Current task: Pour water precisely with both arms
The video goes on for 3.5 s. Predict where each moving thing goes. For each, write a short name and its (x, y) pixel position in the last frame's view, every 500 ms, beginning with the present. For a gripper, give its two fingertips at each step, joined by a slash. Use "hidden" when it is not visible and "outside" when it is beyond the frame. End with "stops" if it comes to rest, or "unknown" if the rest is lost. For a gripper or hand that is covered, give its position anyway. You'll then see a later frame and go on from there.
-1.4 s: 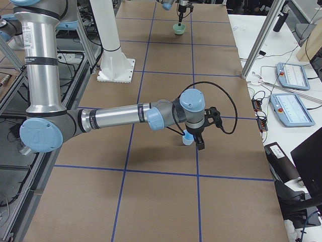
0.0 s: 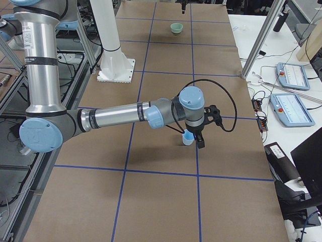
robot's left gripper: (182, 14)/(181, 17) (185, 4)/(183, 8) outside/(184, 2) outside/(184, 1) outside outside outside outside
robot's right gripper: (194, 129)/(200, 145) (193, 132)/(199, 148) (192, 135)/(197, 152) (191, 136)/(195, 152) (189, 140)/(193, 156) (189, 139)/(192, 155) (183, 142)/(187, 159) (182, 143)/(185, 160)

